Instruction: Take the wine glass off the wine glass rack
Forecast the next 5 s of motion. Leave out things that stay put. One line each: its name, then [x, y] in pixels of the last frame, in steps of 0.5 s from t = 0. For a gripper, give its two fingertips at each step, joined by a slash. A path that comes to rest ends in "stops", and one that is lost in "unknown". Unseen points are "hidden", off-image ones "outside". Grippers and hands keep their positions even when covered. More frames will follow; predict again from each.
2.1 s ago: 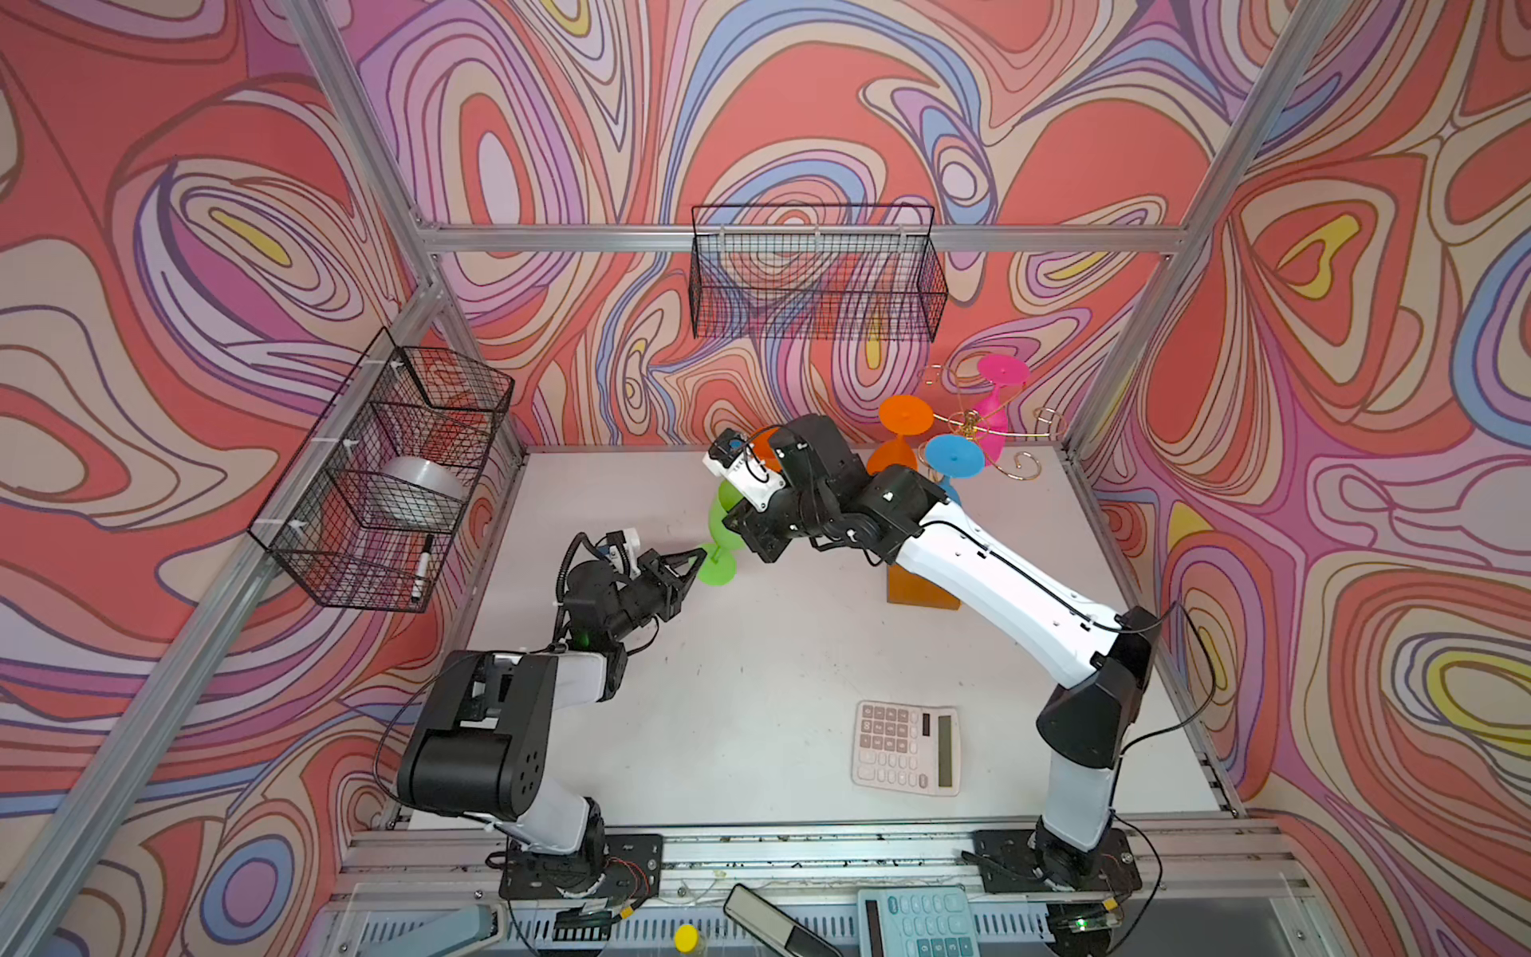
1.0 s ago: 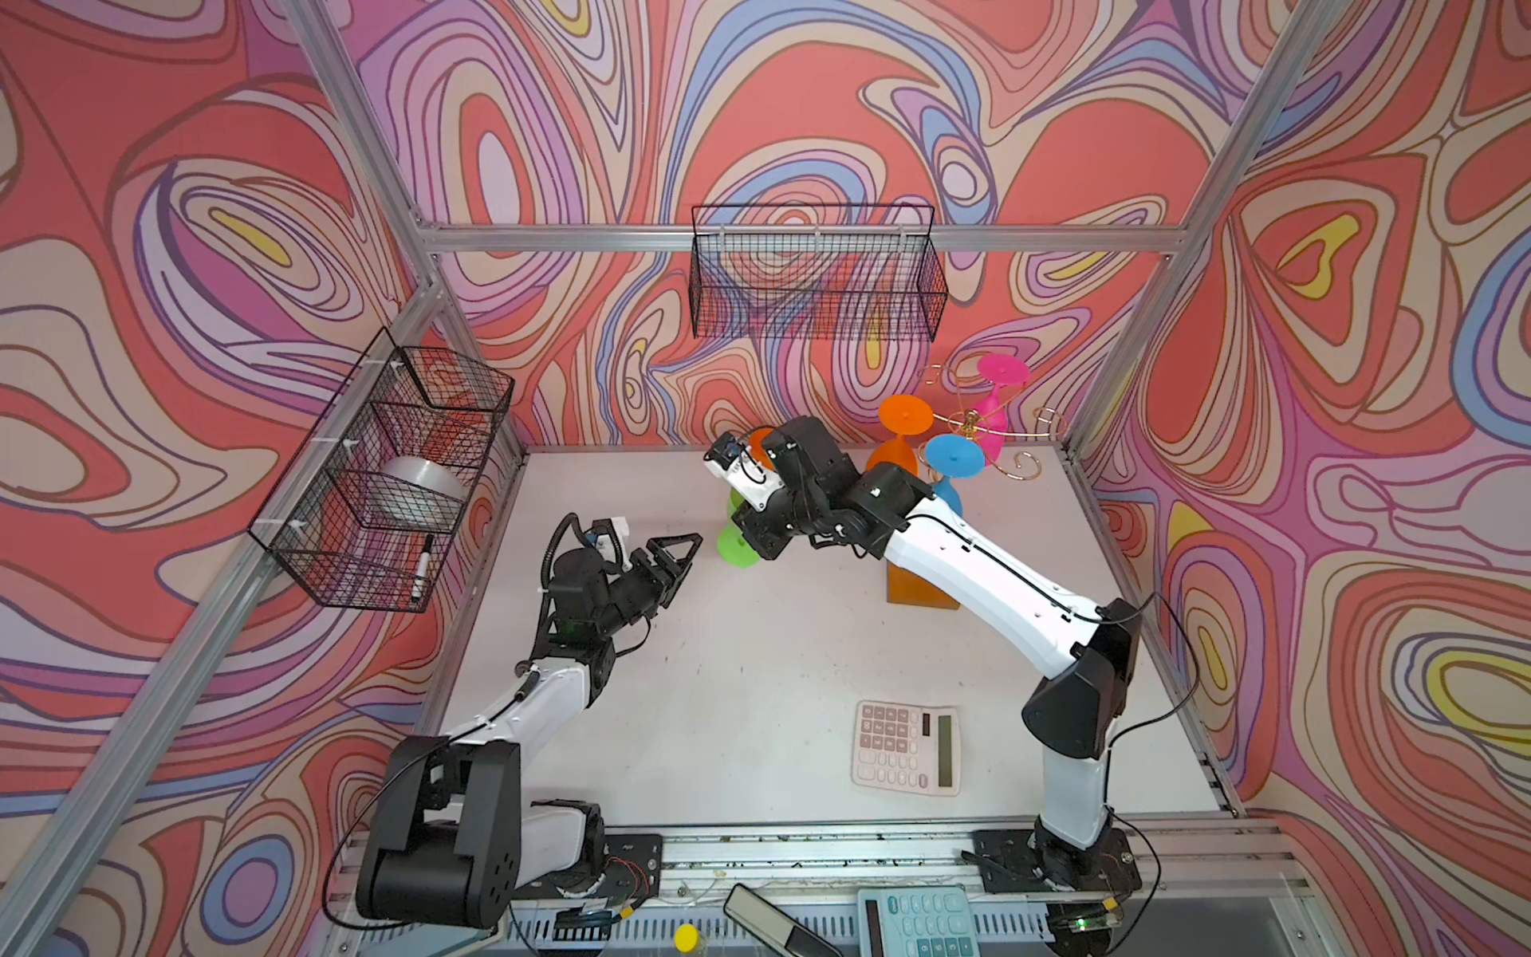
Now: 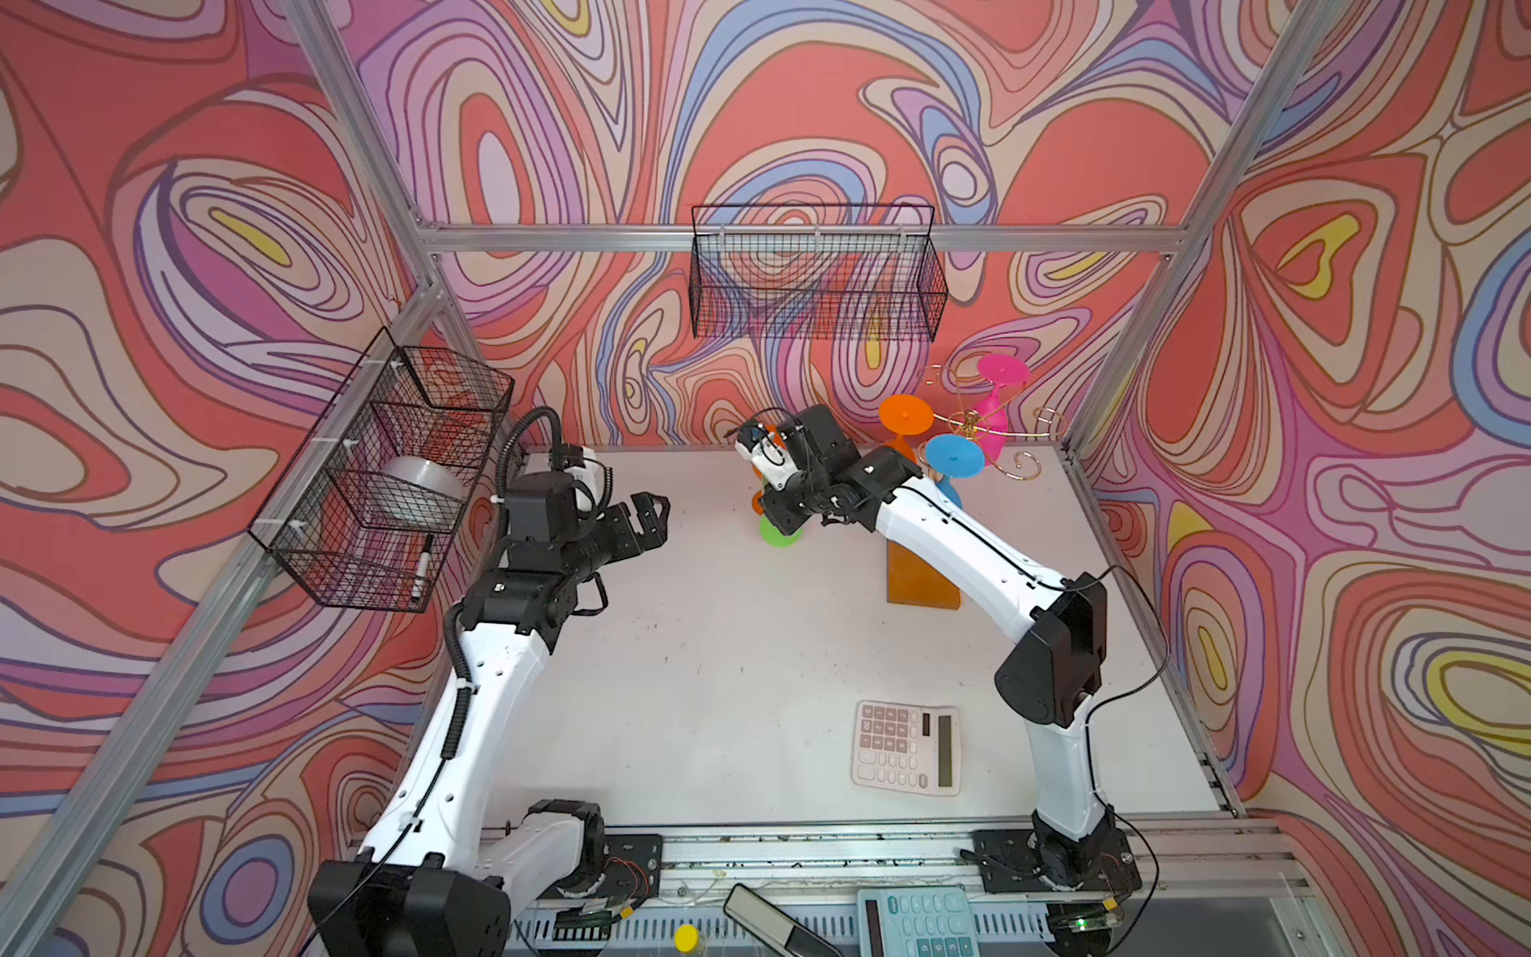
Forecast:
robot's right gripper: [768, 499]/[768, 499] [769, 497]/[769, 497] [770, 492]/[770, 492] [768, 497]/[768, 497] [765, 505]/[765, 505] [761, 517]/[761, 517] [757, 511]/[757, 511] [749, 510]/[761, 500] [737, 490]/[763, 470] [758, 441]/[801, 413] [891, 396]/[945, 387]

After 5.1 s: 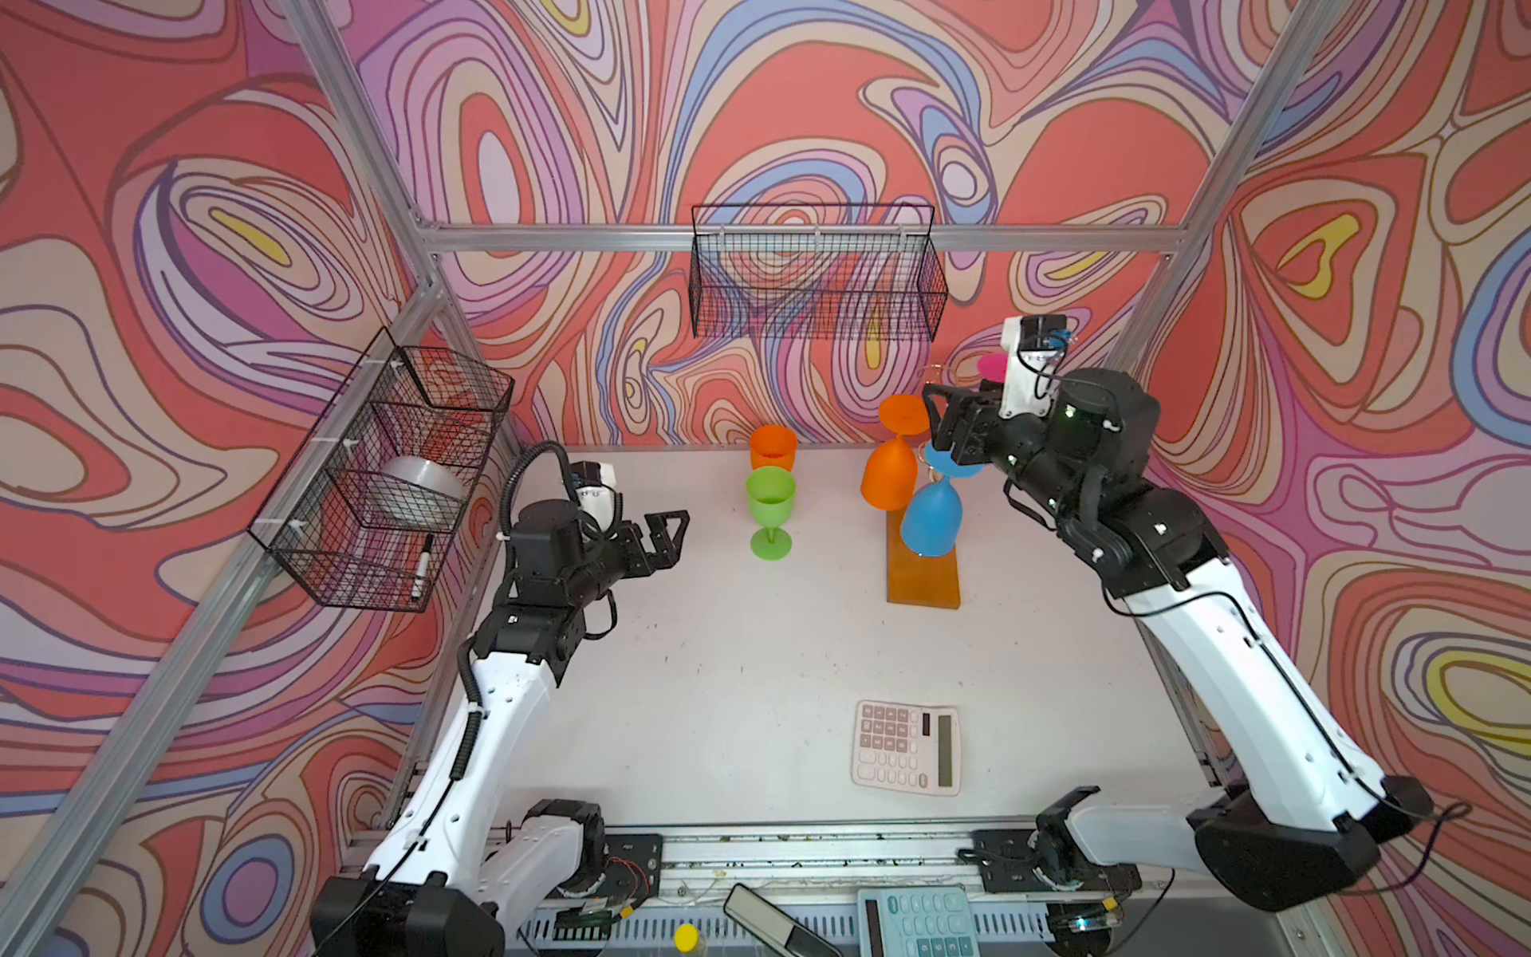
robot's left gripper: [634, 524]/[685, 516] [680, 525]/[731, 536] [708, 543]/[758, 571] stops
robot's right gripper: [925, 389]/[978, 388] [968, 421]/[1004, 440] [987, 411]/[998, 437] [987, 436]/[994, 461] [974, 465]/[980, 489] [967, 461]/[971, 484] [968, 456]/[968, 470] [968, 455]/[968, 459] stops

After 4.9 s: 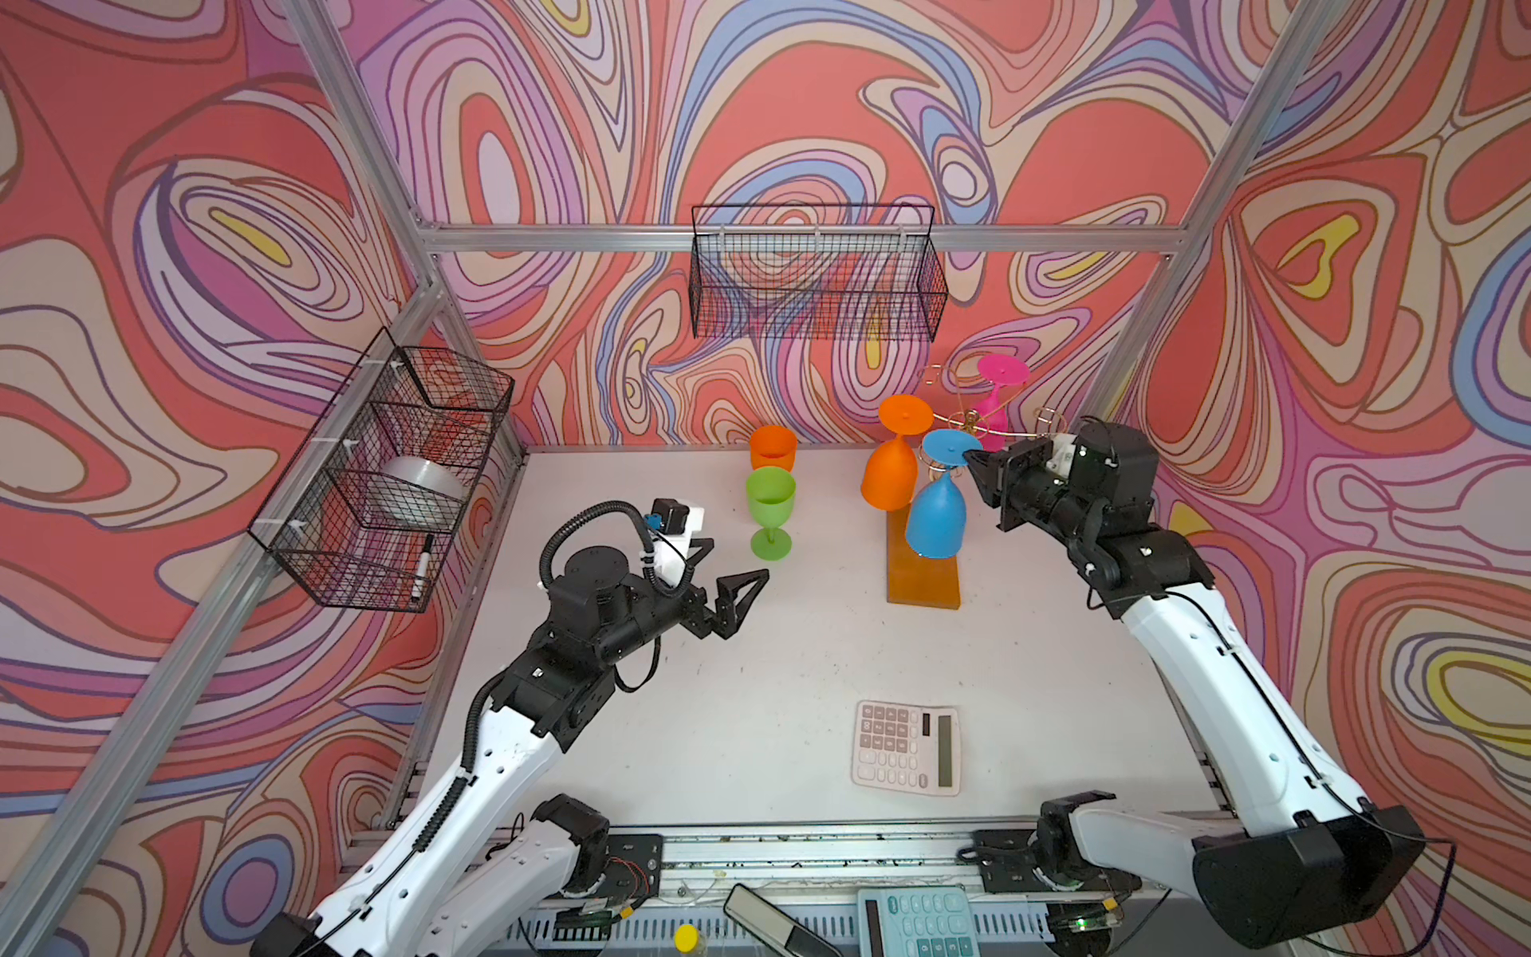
blue wine glass: [940, 495] [933, 493] [926, 490] [926, 486] [944, 480] [958, 484] [952, 508] [895, 523] [806, 526] [761, 505] [750, 482]
robot's left gripper: [715, 543]/[765, 573] [714, 543]/[765, 574] [714, 543]/[765, 574] [713, 543]/[765, 574] [713, 542]/[764, 574] [713, 542]/[764, 574] [713, 542]/[764, 573] [701, 542]/[756, 569] [670, 533]/[734, 545] [636, 516]/[701, 504] [623, 530]/[665, 492]
robot's right gripper: [968, 453]/[968, 453] [970, 455]/[970, 455] [938, 459]/[938, 459] [942, 440]/[942, 440] [964, 431]/[964, 431] [980, 447]/[980, 447] [975, 474]/[975, 474] [914, 493]/[914, 493] [778, 528]/[778, 528] [753, 531]/[753, 531] [748, 533]/[748, 533]

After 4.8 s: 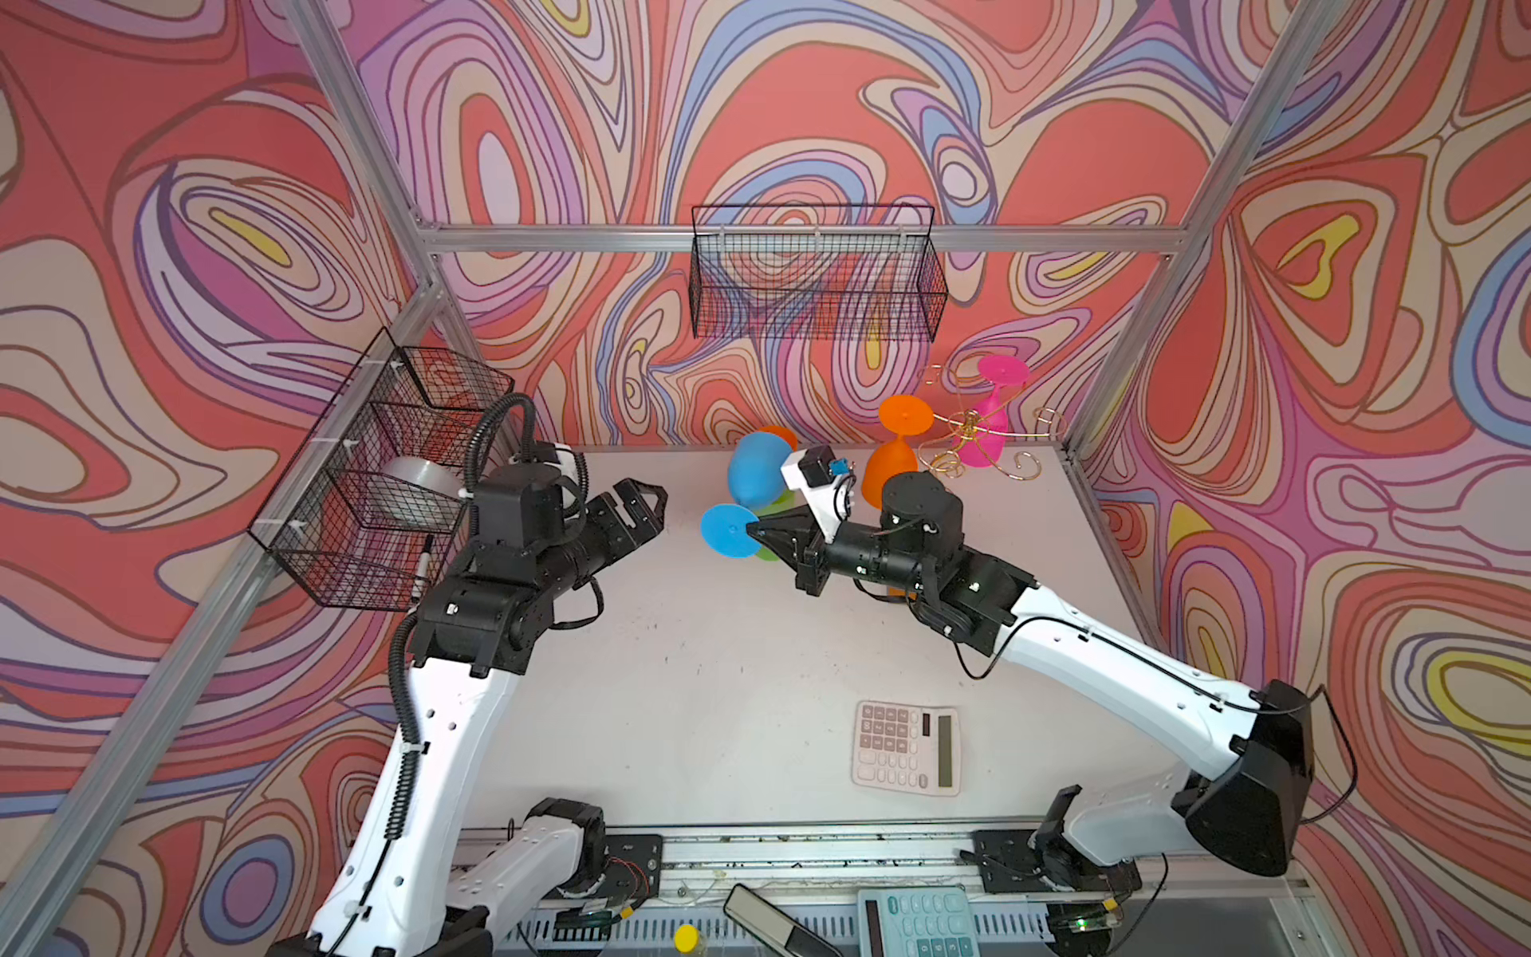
blue wine glass: [751, 490] [748, 466] [741, 448] [727, 443] [711, 442] [702, 439] [698, 438] [698, 441] [702, 440] [707, 448] [712, 457]
robot's left gripper: [614, 526]/[663, 493] [641, 536]/[670, 489] [662, 535]/[679, 487] [663, 530]/[673, 488] [659, 517]/[664, 478] [663, 516]/[666, 490] [665, 513]/[666, 502] stops
robot's right gripper: [748, 528]/[748, 528] [741, 529]/[741, 529] [727, 522]/[727, 522] [709, 516]/[709, 516] [700, 508]/[700, 508] [692, 515]/[692, 515] [687, 513]/[687, 513] [683, 518]/[685, 514] [686, 523]/[712, 475] [740, 455]/[775, 416] [770, 417]/[801, 393]

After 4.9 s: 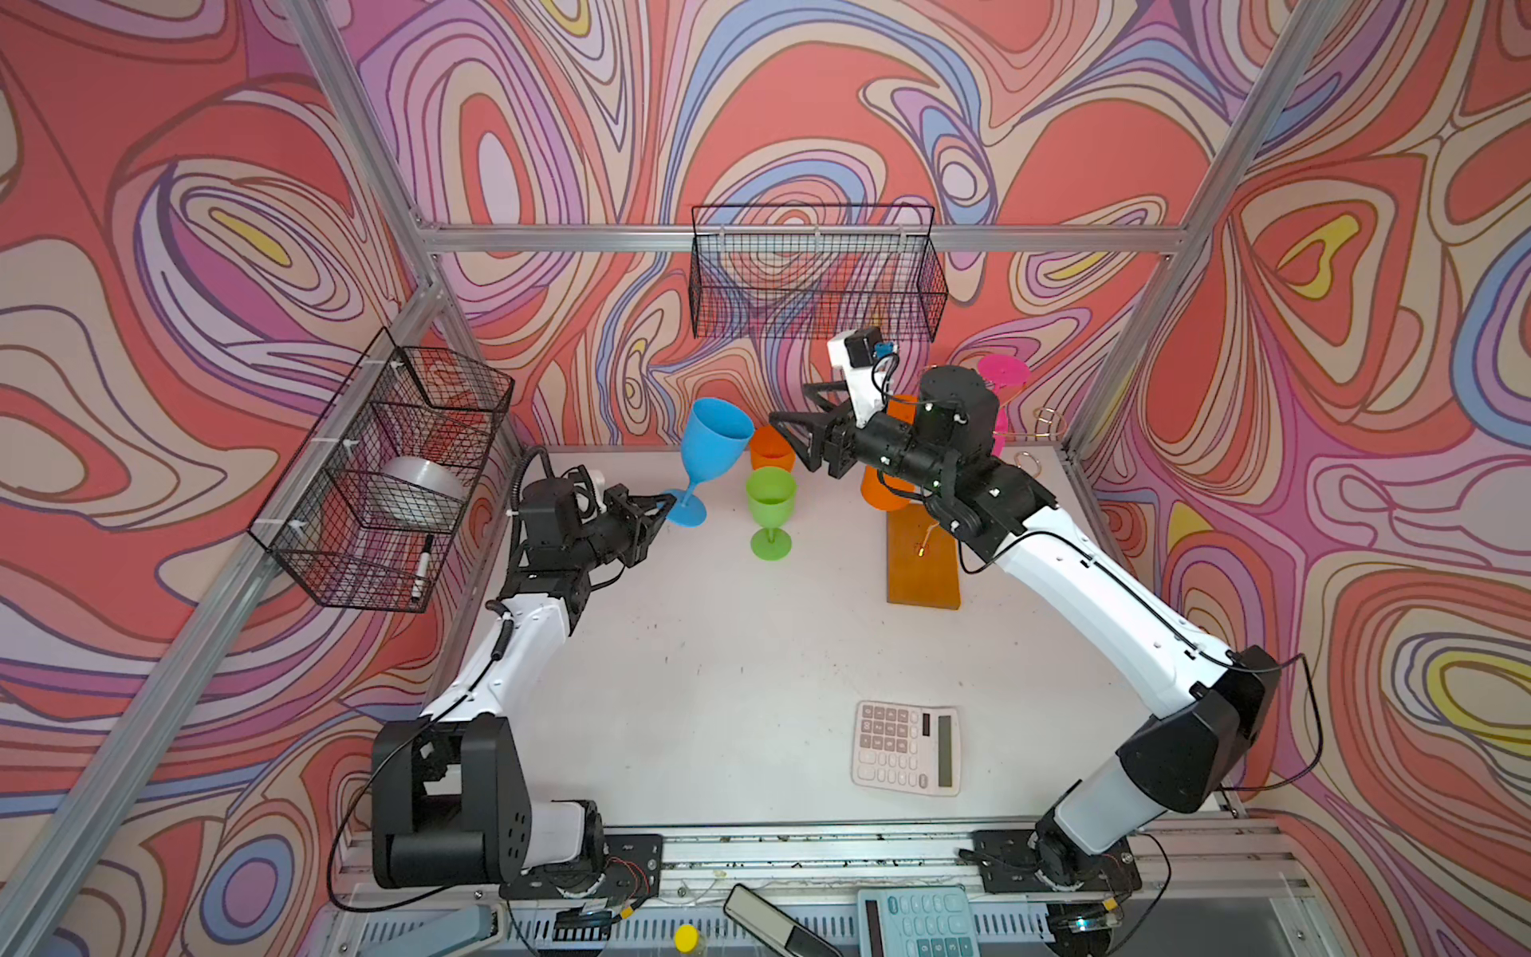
robot's right gripper: [771, 417]/[803, 392] [766, 435]/[787, 413] [767, 475]/[781, 453] [760, 474]/[769, 457] [748, 472]/[755, 461] [739, 473]/[744, 465] [734, 473]/[744, 459] [740, 464]/[754, 445] [734, 468]/[747, 452] [734, 461]/[740, 453] [731, 454]/[731, 454]

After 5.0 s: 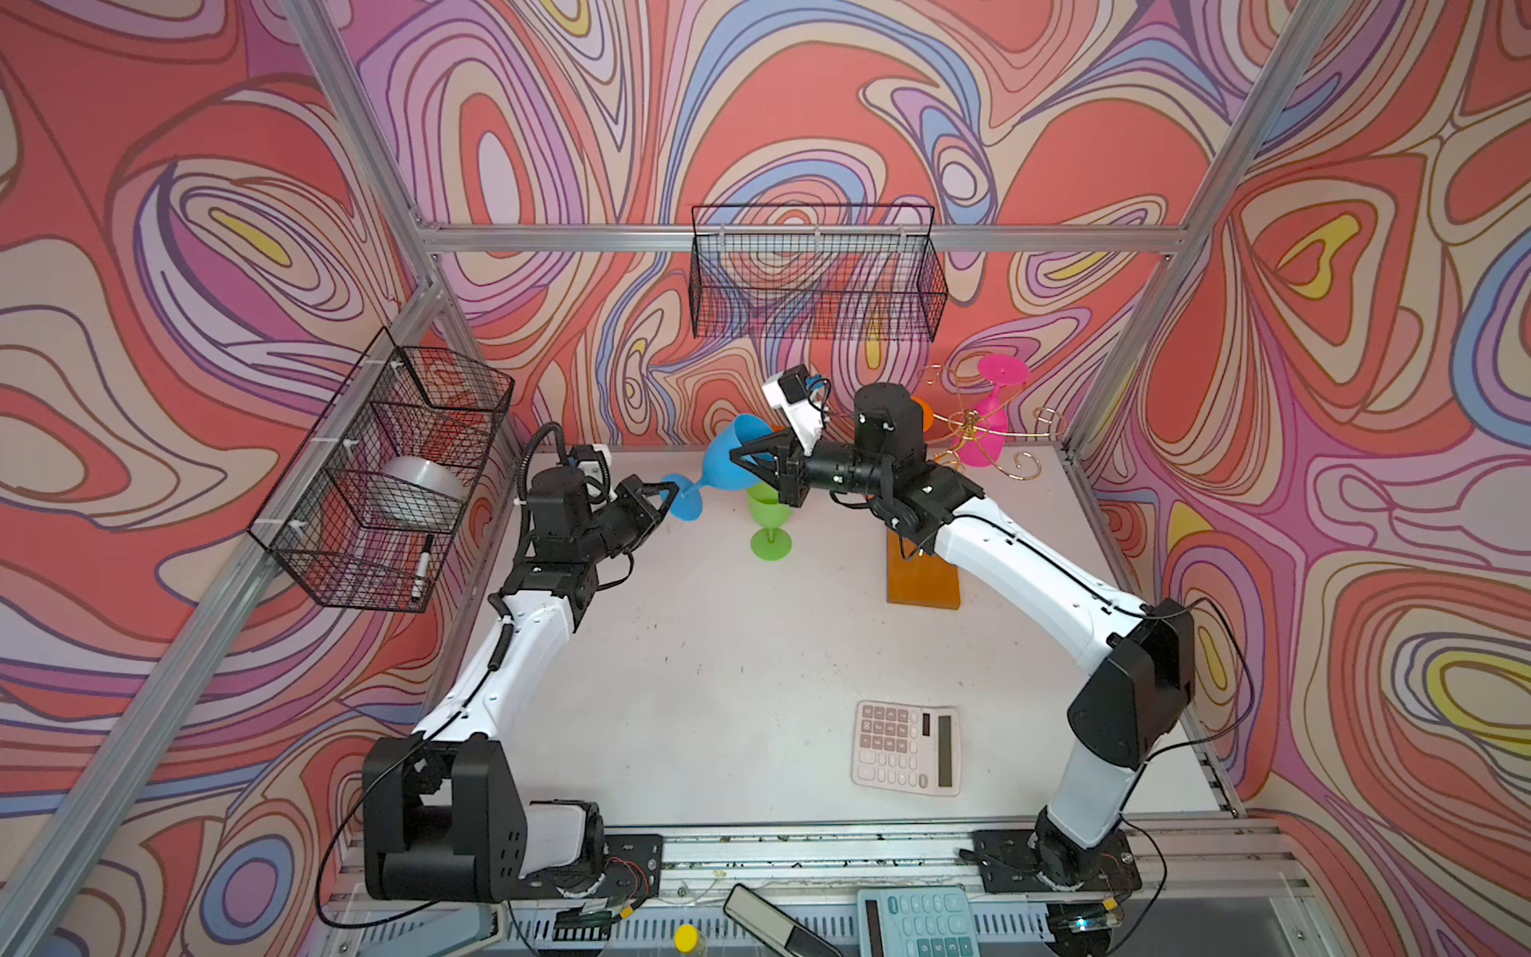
blue wine glass: [732, 459] [733, 489] [746, 520] [761, 545] [770, 565] stops
robot's left gripper: [675, 489]/[676, 488] [646, 493]/[677, 469] [622, 489]/[669, 461] [627, 510]/[674, 486] [630, 501]/[676, 479] [628, 496]/[675, 474] [627, 495]/[674, 473] [629, 491]/[675, 470] [648, 484]/[690, 470] [671, 475]/[711, 474] [683, 479]/[729, 501]
robot's right gripper: [731, 454]/[731, 454] [737, 469]/[737, 469] [740, 521]/[740, 521] [746, 551]/[746, 551] [748, 568]/[748, 568] [750, 579]/[753, 574] [735, 578]/[758, 547] [744, 478]/[781, 448] [861, 373]/[899, 375] [989, 345]/[1014, 369] [1040, 338]/[1049, 366]

